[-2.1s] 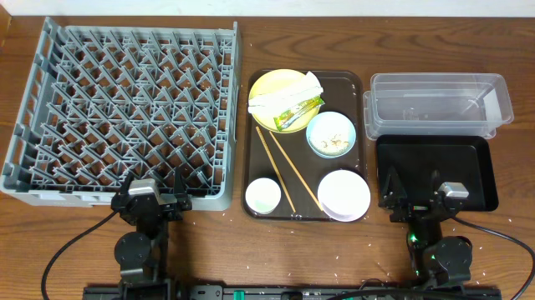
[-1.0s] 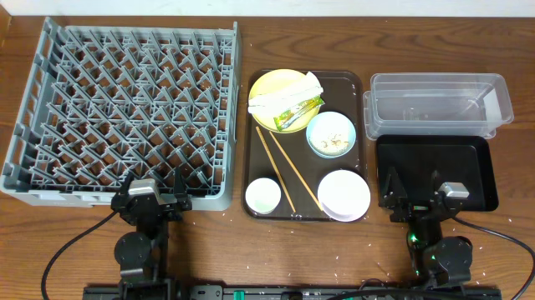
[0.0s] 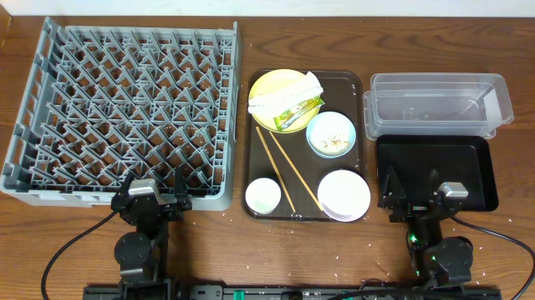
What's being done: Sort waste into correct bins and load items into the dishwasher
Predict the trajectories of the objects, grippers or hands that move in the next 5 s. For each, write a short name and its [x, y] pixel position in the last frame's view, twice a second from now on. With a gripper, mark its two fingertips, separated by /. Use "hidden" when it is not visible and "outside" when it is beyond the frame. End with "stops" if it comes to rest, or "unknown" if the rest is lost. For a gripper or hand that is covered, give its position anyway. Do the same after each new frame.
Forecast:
robot's right gripper: [390, 168]/[430, 171] [391, 166]/[432, 168] [384, 168]/[424, 165] [382, 160]/[423, 156] [358, 113]/[396, 107] [294, 81]/[328, 74] [253, 88]/[286, 79] [279, 80]/[313, 89] [282, 90]/[308, 105] [277, 92]/[300, 105] [287, 103]/[287, 103]

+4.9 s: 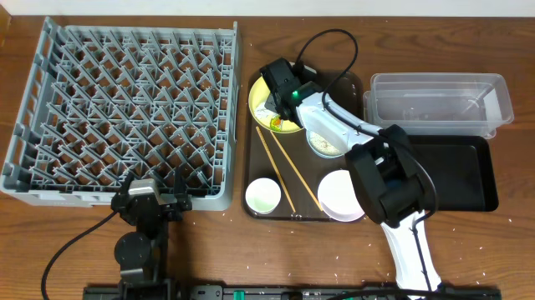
white paper napkin: [279, 103] [297, 88] [390, 100] [421, 130] [426, 130] [431, 131] stops
green snack wrapper: [288, 114] [308, 98] [398, 111] [426, 127] stops
robot's right gripper: [287, 103]/[287, 103] [318, 77]/[318, 77] [426, 102]/[426, 102] [438, 97]/[453, 134] [418, 59]/[453, 85] [304, 134]/[343, 123] [312, 165]/[335, 157] [299, 134]/[320, 122] [305, 145]/[311, 140] [311, 143]/[311, 143] [343, 124]/[343, 124]

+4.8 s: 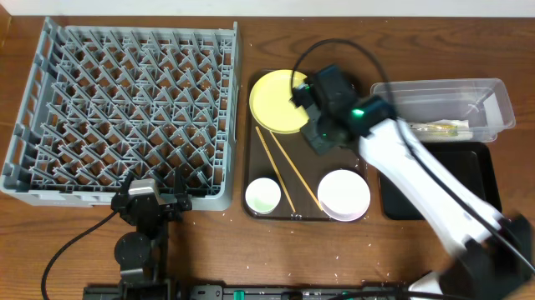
light blue bowl: hidden [416, 131] [429, 160] [431, 173] [425, 163] [428, 163] [427, 163] [421, 167] [409, 160] [375, 123] [339, 135]
rice food scraps: hidden hidden hidden [438, 197] [424, 189] stops
robot's right gripper: [319, 128]/[319, 128] [400, 131]/[400, 131] [417, 160]/[417, 160] [432, 162]/[432, 162] [433, 153]/[433, 153] [439, 152]/[439, 152] [439, 152]/[439, 152] [437, 155]/[437, 155] [412, 153]/[412, 153] [347, 123]/[347, 123] [316, 138]/[316, 138]

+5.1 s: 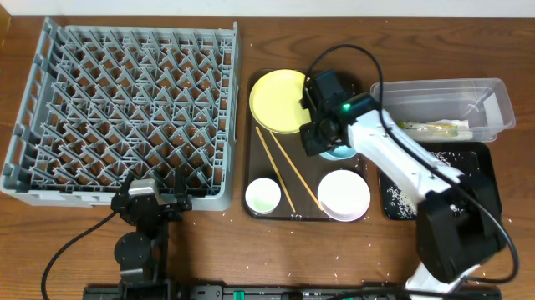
white cup: [263, 196] [263, 196] [263, 196] [263, 196] [263, 196] [263, 196] [263, 196] [263, 196] [263, 196] [283, 161] [302, 126]
robot's right gripper: [315, 141]/[315, 141] [309, 146]/[314, 145] [307, 148]/[324, 143] [308, 189]/[326, 185] [305, 203]/[323, 199] [314, 186]/[332, 182] [344, 152]/[365, 153] [292, 142]/[314, 140] [268, 176]/[288, 171] [272, 191]/[278, 189] [288, 172]/[288, 172]

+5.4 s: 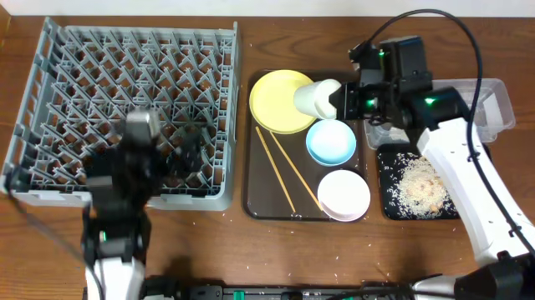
white cup: [318, 98] [289, 101] [260, 103] [246, 108] [242, 112] [235, 116] [212, 114] [190, 113] [193, 147] [198, 157] [202, 164]
robot's left gripper: [160, 125]/[200, 128] [223, 105]/[228, 88] [233, 119]/[233, 97] [237, 123]/[237, 114] [237, 123]/[238, 116] [235, 120]/[235, 116] [193, 97]/[195, 87] [170, 118]/[183, 103] [180, 158]/[203, 147] [188, 173]/[210, 164] [184, 180]/[218, 168]
robot's right gripper: [332, 99]/[332, 99] [315, 79]/[315, 79] [265, 90]/[265, 90] [246, 102]/[246, 102] [236, 112]/[236, 112] [239, 110]/[239, 106] [261, 107]/[275, 107] [286, 102]/[318, 94] [298, 104]/[333, 96] stops

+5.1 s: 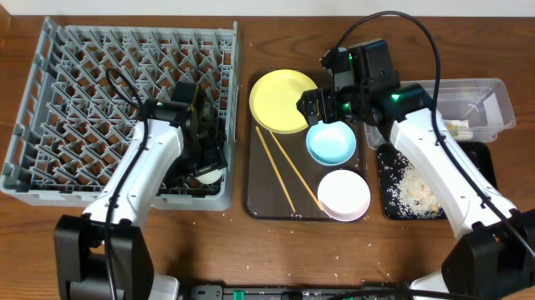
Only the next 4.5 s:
pale pink bowl: [344, 195] [344, 195] [344, 195] [344, 195] [344, 195] [340, 186] [317, 143] [237, 108] [162, 90] [181, 95]
robot's left gripper: [183, 180]/[218, 168] [198, 150]/[234, 138] [279, 157]/[314, 159] [310, 188]/[336, 193] [315, 190]/[334, 192] [320, 189]/[321, 189] [316, 156]/[317, 156] [180, 99]/[182, 99] [144, 98]/[146, 98] [165, 94]/[166, 94]
robot's right gripper: [299, 105]/[335, 97] [301, 101]/[338, 93] [397, 70]/[443, 80] [405, 72]/[452, 85] stops

